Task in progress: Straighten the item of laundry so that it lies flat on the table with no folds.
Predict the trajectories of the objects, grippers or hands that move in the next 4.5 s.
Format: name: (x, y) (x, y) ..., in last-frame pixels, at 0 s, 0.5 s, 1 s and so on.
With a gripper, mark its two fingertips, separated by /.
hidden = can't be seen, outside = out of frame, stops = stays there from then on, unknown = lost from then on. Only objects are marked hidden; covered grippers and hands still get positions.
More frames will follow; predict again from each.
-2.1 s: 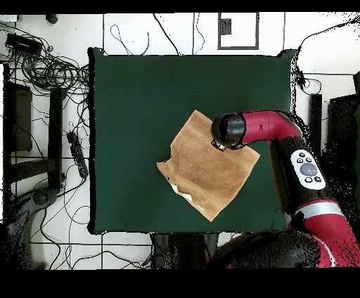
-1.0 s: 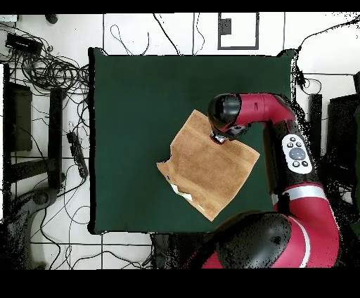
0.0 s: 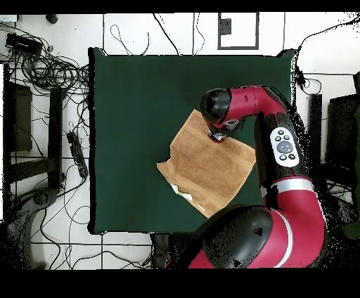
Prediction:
tan towel: (209, 165) (209, 165) (209, 165) (208, 164) (206, 163) (202, 160) (197, 155) (192, 150) (190, 148) (190, 147)
gripper: (225, 139)/(225, 139) (225, 139)/(225, 139) (226, 140)/(226, 140) (225, 141)/(225, 141) (218, 140)/(218, 140) (207, 139)/(207, 139) (196, 137)/(196, 137) (188, 133)/(188, 133) (187, 128)/(187, 128) (187, 127)/(187, 127)

